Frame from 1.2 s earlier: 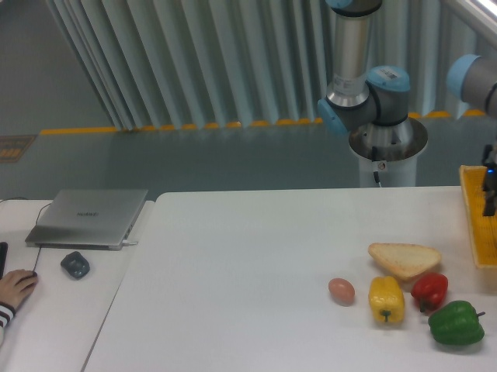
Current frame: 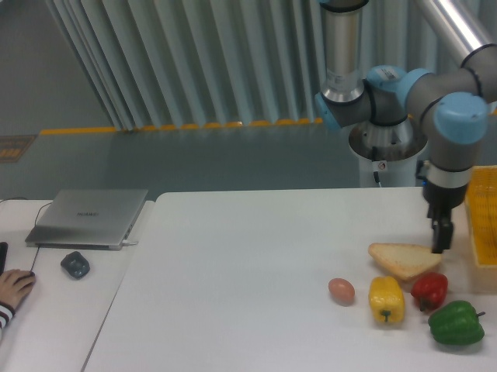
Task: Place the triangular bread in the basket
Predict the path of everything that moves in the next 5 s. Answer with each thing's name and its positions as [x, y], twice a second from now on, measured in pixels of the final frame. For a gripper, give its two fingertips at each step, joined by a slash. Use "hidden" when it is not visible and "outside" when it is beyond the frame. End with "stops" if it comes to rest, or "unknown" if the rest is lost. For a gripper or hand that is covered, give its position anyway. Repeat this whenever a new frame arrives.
triangular bread: [405, 260] [405, 260] [406, 260] [407, 260] [411, 259] [421, 255] [427, 245] [435, 220] [467, 209] hidden hidden
white printed plastic bag: hidden hidden hidden hidden hidden [4, 325] [7, 326] [10, 330] [14, 326] stops
gripper: [432, 250]/[427, 218] [385, 250]/[388, 218] [363, 262]/[368, 229] [370, 263]/[375, 230] [381, 261]/[384, 234] [393, 251]/[393, 242] [395, 241]/[395, 241] [401, 211]/[401, 211] [429, 199]/[429, 199] outside outside

